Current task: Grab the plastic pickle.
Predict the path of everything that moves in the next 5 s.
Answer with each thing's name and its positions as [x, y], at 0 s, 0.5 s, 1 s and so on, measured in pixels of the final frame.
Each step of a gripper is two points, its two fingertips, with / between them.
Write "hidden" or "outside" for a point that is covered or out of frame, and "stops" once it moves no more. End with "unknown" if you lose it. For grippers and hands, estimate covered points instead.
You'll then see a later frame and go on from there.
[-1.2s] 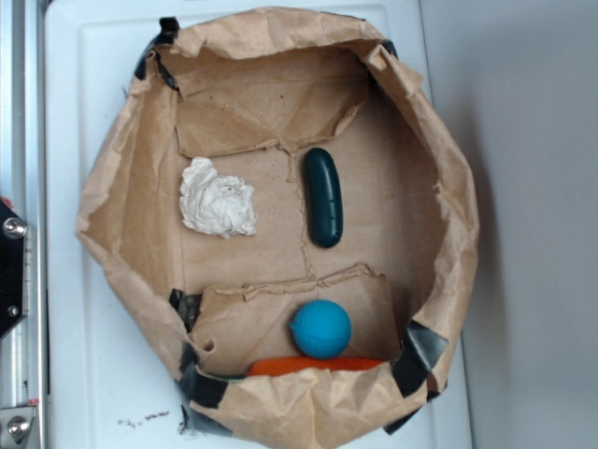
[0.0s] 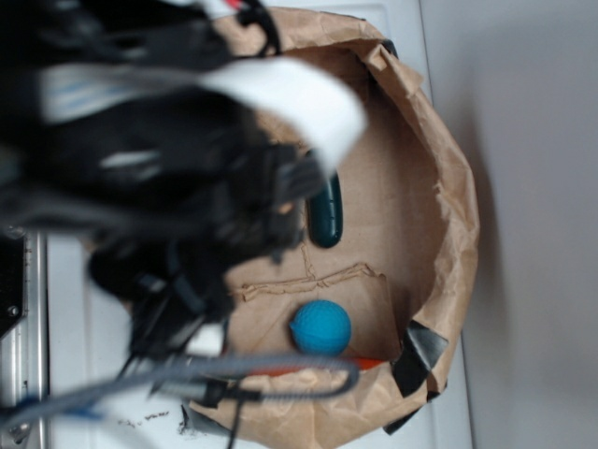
blue ball: [321, 328] [321, 328] [321, 328] [321, 328] [321, 328] [321, 328] [321, 328] [321, 328] [326, 326] [335, 320] [327, 322]
black robot gripper: [178, 309]/[234, 168] [206, 274]/[263, 151] [234, 239]/[292, 133] [256, 230]/[315, 132] [275, 238]/[333, 142] [290, 245]/[348, 150] [293, 244]/[351, 150] [294, 241]/[350, 151] [301, 234]/[348, 157] [316, 223]/[345, 171] [316, 216]/[334, 182]

